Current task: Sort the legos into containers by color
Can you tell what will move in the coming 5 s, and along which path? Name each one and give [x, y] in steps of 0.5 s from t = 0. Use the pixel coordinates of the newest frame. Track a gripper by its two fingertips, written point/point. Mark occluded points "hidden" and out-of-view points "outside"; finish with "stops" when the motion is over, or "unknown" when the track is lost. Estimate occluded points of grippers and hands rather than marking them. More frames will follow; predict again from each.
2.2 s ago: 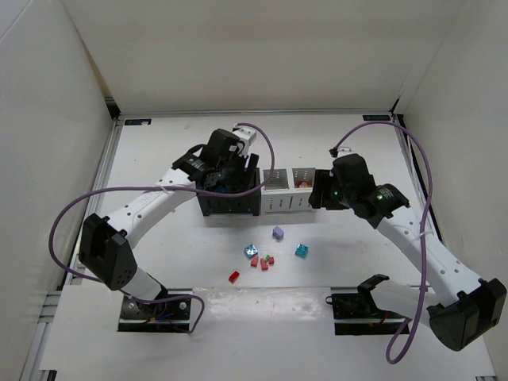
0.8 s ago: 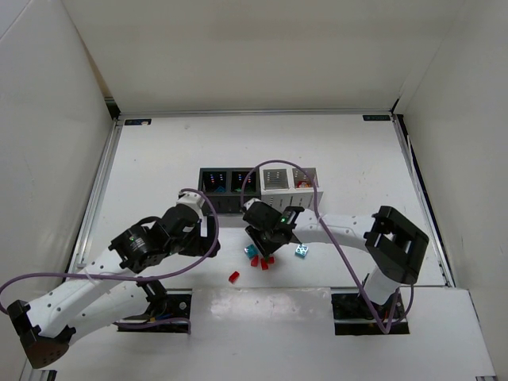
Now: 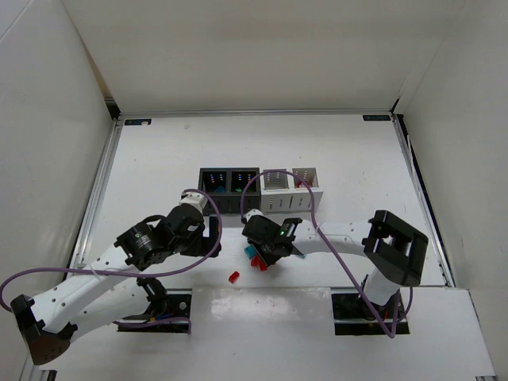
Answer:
robot's left gripper: [193, 244]/[219, 247] [193, 243]/[219, 247] [192, 242]/[219, 245] [192, 242]/[219, 245] [195, 240]/[221, 243] [215, 238]/[241, 240] [238, 247]/[263, 249] [242, 246]/[262, 247] [240, 251]/[254, 252] [241, 236]/[254, 238] [197, 185]/[211, 184]
robot's right gripper: [265, 260]/[270, 256] [271, 256]/[271, 256] [267, 221]/[267, 221] [239, 176]/[239, 176] [239, 177]/[246, 172] [275, 184]/[285, 179] [309, 201]/[322, 198] [317, 204]/[331, 202] [324, 204]/[337, 203] stops

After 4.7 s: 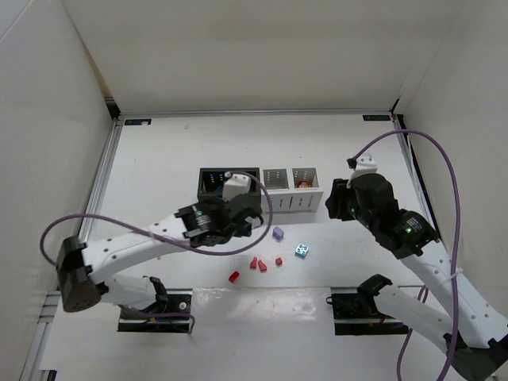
teal square lego: [302, 250] [302, 250] [302, 250] [302, 250] [302, 250] hidden hidden hidden [210, 187] stops
robot's left gripper: [233, 220]/[247, 222] [200, 180]/[213, 179] [198, 180]/[217, 179] [189, 197]/[217, 195] [175, 231]/[203, 228] [168, 237]/[196, 233] [169, 238]/[198, 234] [169, 239]/[197, 234] [167, 236]/[196, 232] [166, 234]/[195, 230] [191, 225]/[218, 224]
robot's right gripper: [327, 202]/[340, 201] [323, 200]/[336, 199] [323, 201]/[337, 201] [304, 232]/[321, 230] [292, 247]/[309, 246] [293, 246]/[302, 246] [278, 217]/[286, 216] [225, 171]/[233, 167] [206, 175]/[217, 169] [219, 183]/[231, 175] [278, 232]/[291, 224]

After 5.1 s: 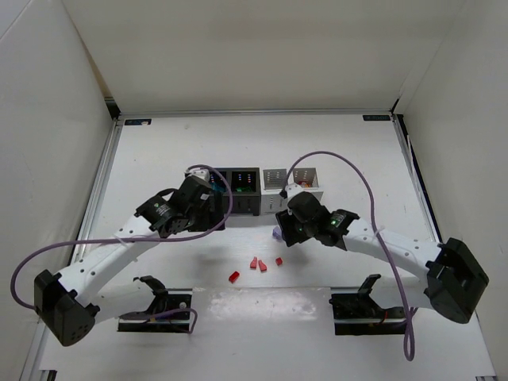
robot's left gripper: [195, 224]/[222, 224] [194, 223]/[221, 221] [190, 225]/[217, 222] [189, 228]/[216, 225] [186, 231]/[213, 229] [183, 229]/[211, 227] [188, 220]/[216, 219] [201, 205]/[228, 210] [203, 208]/[229, 213] [204, 225]/[230, 231] [223, 263]/[243, 276]
robot's right gripper: [283, 236]/[297, 229] [275, 233]/[288, 226] [273, 230]/[276, 228] [265, 232]/[277, 225] [264, 227]/[274, 223] [270, 218]/[278, 215] [302, 176]/[310, 174] [282, 178]/[290, 175] [271, 185]/[282, 180] [270, 185]/[283, 179] [298, 197]/[312, 193]

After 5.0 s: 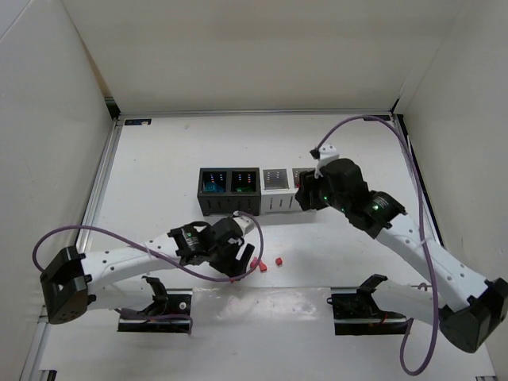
red rectangular lego: [233, 276] [233, 276] hidden hidden hidden hidden hidden hidden hidden [306, 183] [306, 183]
robot's left gripper: [223, 261]/[244, 274] [238, 271]/[251, 279] [232, 273]/[244, 280] [234, 277]/[238, 280] [231, 270]/[235, 272] [250, 220]/[254, 222] [313, 161]/[317, 164] [314, 162]/[319, 166] [303, 163]/[321, 178] [217, 198]/[242, 207] [177, 236]/[203, 237]
robot's right gripper: [296, 196]/[311, 191] [306, 209]/[321, 205] [310, 208]/[326, 204] [310, 208]/[326, 204] [312, 208]/[327, 205] [325, 200]/[340, 200] [348, 196]/[364, 200] [353, 195]/[368, 200] [343, 199]/[358, 201] [286, 241]/[302, 233] [272, 257]/[284, 250]

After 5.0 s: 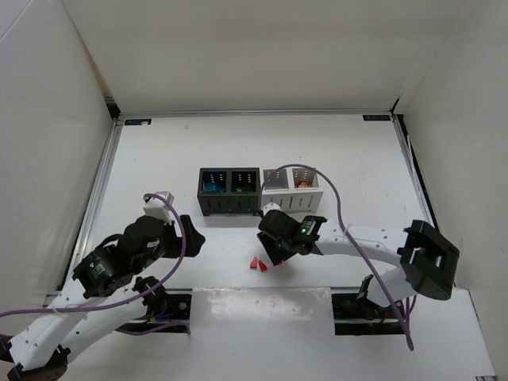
small red cube lego: [279, 261] hidden hidden hidden hidden [302, 185] stops
robot's left gripper: [177, 236]/[203, 237] [177, 239]/[204, 240] [180, 240]/[207, 241] [191, 237]/[217, 239] [200, 240]/[226, 244] [232, 250]/[250, 261] [241, 265]/[255, 276] [248, 261]/[258, 267] [248, 262]/[253, 265] [269, 201]/[274, 204] [301, 172]/[306, 176]
robot's right gripper: [272, 257]/[284, 250] [272, 262]/[276, 260] [278, 255]/[280, 253] [305, 176]/[309, 176] [297, 179]/[310, 175] [312, 181]/[326, 179] [324, 194]/[338, 192] [328, 196]/[342, 195] [330, 198]/[344, 198] [345, 203]/[358, 205] [352, 200]/[366, 203]

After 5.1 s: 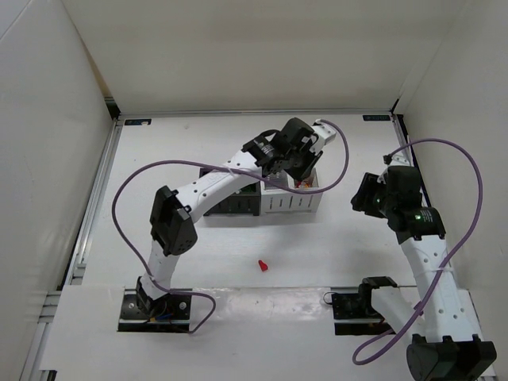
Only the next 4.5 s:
red sloped lego: [263, 265] [263, 265] [263, 265] hidden hidden hidden hidden [307, 183] stops
robot's left gripper: [304, 171]/[309, 176] [295, 172]/[311, 187] [239, 190]/[262, 206] [183, 245]/[209, 248] [183, 248]/[210, 251] [183, 248]/[210, 251] [185, 244]/[212, 247] [186, 234]/[214, 237] [181, 221]/[211, 221] [161, 219]/[189, 211]
robot's right gripper: [353, 200]/[367, 203] [351, 200]/[365, 203] [302, 222]/[316, 216] [260, 260]/[271, 249] [254, 267]/[263, 259] [261, 264]/[261, 264] [291, 180]/[291, 180] [301, 171]/[310, 168] [321, 159]/[346, 159] [348, 161]/[372, 168]

